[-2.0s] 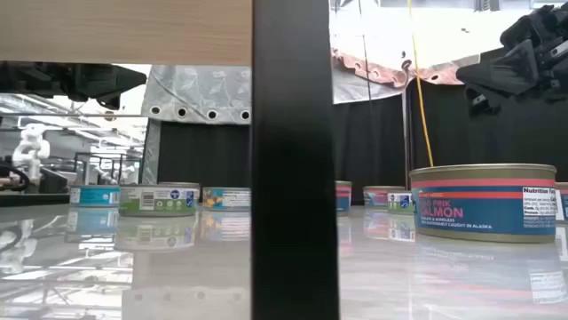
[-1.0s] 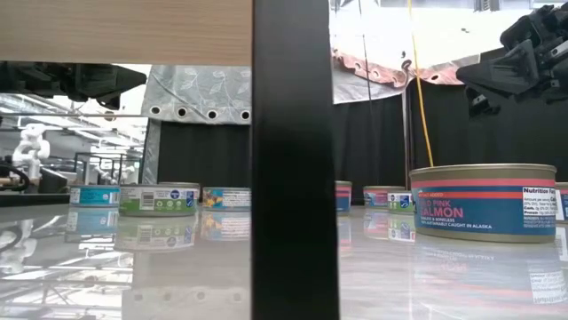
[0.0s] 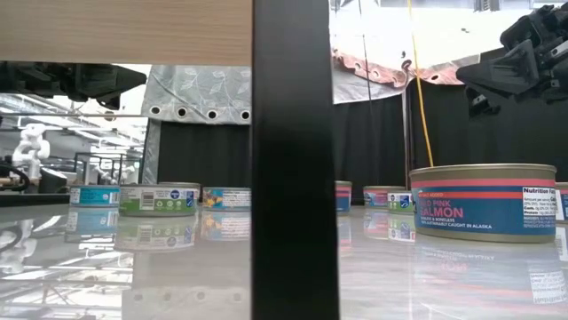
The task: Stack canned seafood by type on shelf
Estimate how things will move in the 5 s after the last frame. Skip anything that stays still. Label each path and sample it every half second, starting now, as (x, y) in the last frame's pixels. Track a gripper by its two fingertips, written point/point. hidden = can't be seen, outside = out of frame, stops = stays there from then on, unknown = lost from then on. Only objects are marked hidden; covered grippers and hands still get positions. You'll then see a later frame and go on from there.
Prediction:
left gripper: (146, 77)/(144, 81) (146, 77)/(144, 81) (146, 77)/(144, 81) (146, 78)/(144, 81) (147, 78)/(146, 81) (147, 77)/(146, 80) outside outside outside outside (100, 116)/(104, 115)
right gripper: (457, 72)/(459, 76) (457, 72)/(459, 76) (457, 72)/(459, 76) (457, 72)/(459, 76) (457, 72)/(459, 76) (456, 73)/(458, 77) (452, 75)/(454, 79) (450, 76)/(452, 80) (451, 74)/(452, 79) (447, 67)/(448, 71) (436, 50)/(437, 53)

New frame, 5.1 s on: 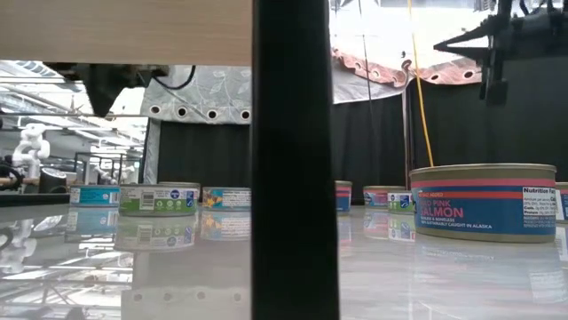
light blue seafood can: (95, 196) (95, 196) (95, 196) (102, 184) (102, 181) (97, 180) (86, 179) (77, 179) (63, 175) (75, 162) hidden
left gripper: (100, 116)/(104, 115) (99, 163)/(104, 160) (100, 184)/(106, 181) (100, 191)/(108, 187) (120, 179)/(125, 175) (120, 145)/(131, 144) (83, 99)/(115, 102) (67, 134)/(108, 141) (52, 161)/(90, 172) (66, 149)/(89, 162) outside
right gripper: (434, 46)/(435, 49) (406, 33)/(406, 36) (392, 14)/(393, 17) (392, 19)/(392, 22) (391, 26)/(392, 29) (392, 31)/(393, 35) (392, 35)/(393, 39) (393, 33)/(394, 36) (393, 33)/(394, 36) (394, 31)/(395, 35) (402, 26)/(403, 29)

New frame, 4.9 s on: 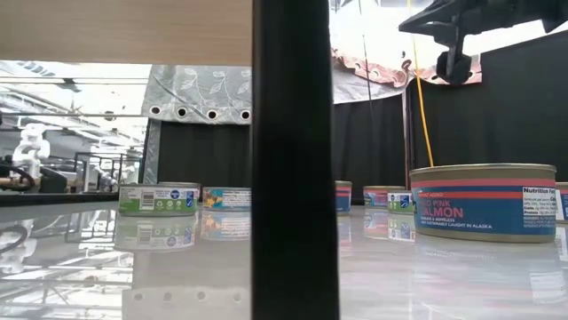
right gripper: (399, 26)/(400, 29) (415, 25)/(416, 29) (418, 26)/(419, 31) (416, 27)/(417, 31) (415, 27)/(416, 31) (415, 27)/(416, 31) (415, 27)/(416, 31) (415, 28)/(416, 33) (416, 58)/(418, 61) (417, 94)/(421, 96) (306, 96)/(312, 100)

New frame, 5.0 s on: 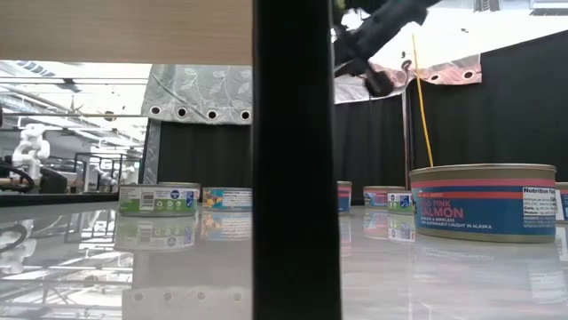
light blue seafood can: (229, 198) (229, 198) (229, 198) (229, 198) (239, 193) (250, 188) (260, 182) (260, 182) (264, 158) hidden hidden
blue and pink salmon can: (321, 197) (321, 197) (321, 197) (321, 197) (325, 198) (330, 198) stops
right gripper: (306, 96)/(312, 100) (288, 151)/(297, 153) (271, 173)/(280, 173) (262, 188)/(271, 188) (265, 174)/(277, 175) (268, 159)/(283, 161) (271, 144)/(288, 148) (266, 172)/(280, 174) (269, 112)/(282, 114) (259, 44)/(272, 46) (248, 21)/(262, 23)

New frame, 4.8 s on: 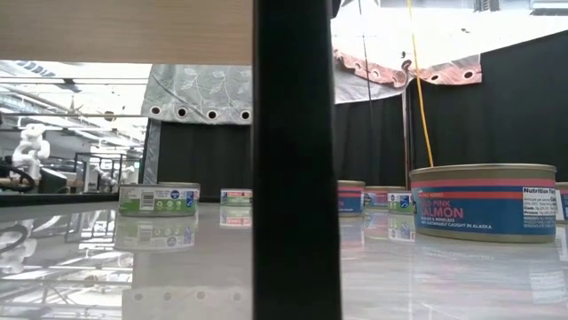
right gripper: (248, 22)/(262, 25) (248, 18)/(262, 21) (248, 14)/(262, 17) (257, 13)/(271, 16) (266, 16)/(279, 19) (269, 18)/(282, 20) (266, 20)/(280, 22) (267, 23)/(280, 26) (269, 25)/(283, 28) (269, 27)/(282, 29) (264, 27)/(277, 29)

